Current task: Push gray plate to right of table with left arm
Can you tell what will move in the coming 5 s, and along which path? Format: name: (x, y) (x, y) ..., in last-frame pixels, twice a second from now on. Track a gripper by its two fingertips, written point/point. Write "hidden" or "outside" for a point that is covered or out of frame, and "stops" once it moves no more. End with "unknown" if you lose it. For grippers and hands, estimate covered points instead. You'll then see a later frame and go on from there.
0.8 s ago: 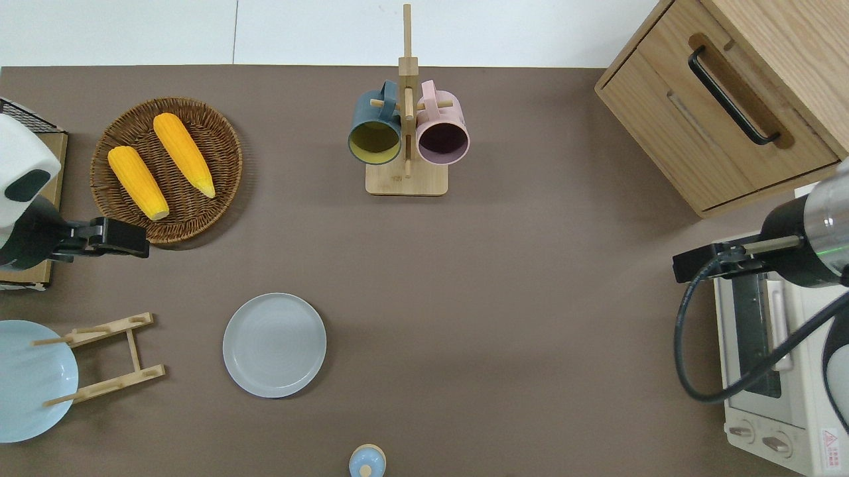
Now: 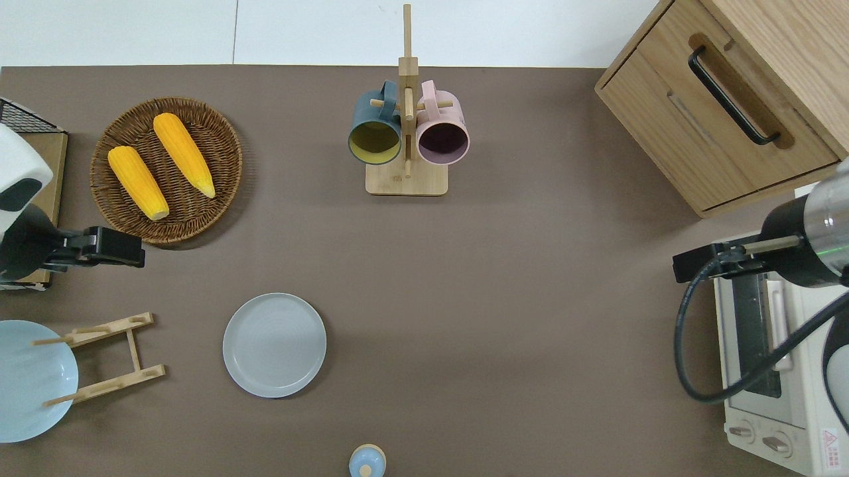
gray plate: (275, 344) (275, 344) (275, 344) (275, 344) (275, 344) (275, 344) (275, 344) (275, 344) (276, 344) (281, 343) (309, 338)
robot's left gripper: (140, 260)/(68, 265) (141, 262)/(69, 268) (151, 291)/(80, 296) (173, 314)/(107, 318) (199, 327)/(141, 332) (219, 335)/(165, 340) (230, 341)/(180, 346) (244, 341)/(197, 345) (241, 343)/(224, 344) (234, 344)/(232, 344) (260, 342)/(258, 342)

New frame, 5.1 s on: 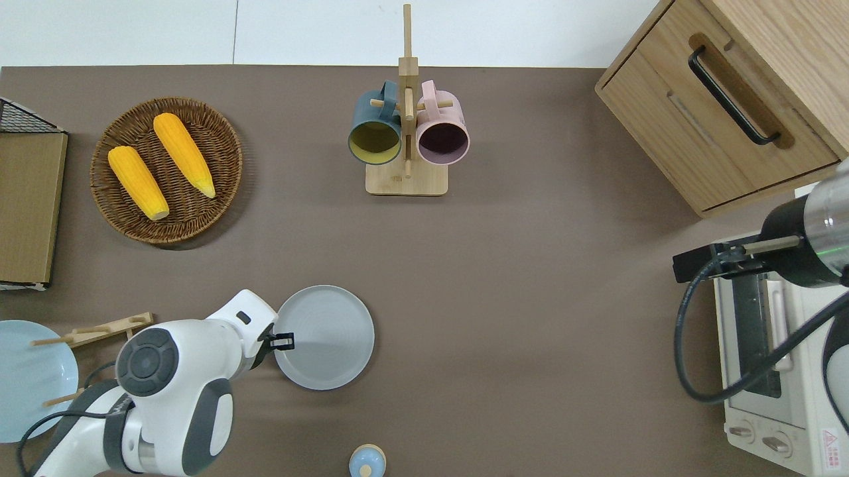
gray plate: (324, 337) (403, 324) (471, 314) (520, 309) (544, 311) (555, 311) stops
robot's left gripper: (278, 341)/(276, 341) (356, 332)/(355, 332) (431, 323)/(429, 324) (479, 321)/(478, 321) (508, 323)/(506, 323) (509, 306)/(478, 313) (463, 284)/(414, 294) (375, 268)/(320, 275) (291, 262)/(232, 265) (190, 258)/(126, 258) (135, 262)/(66, 255)

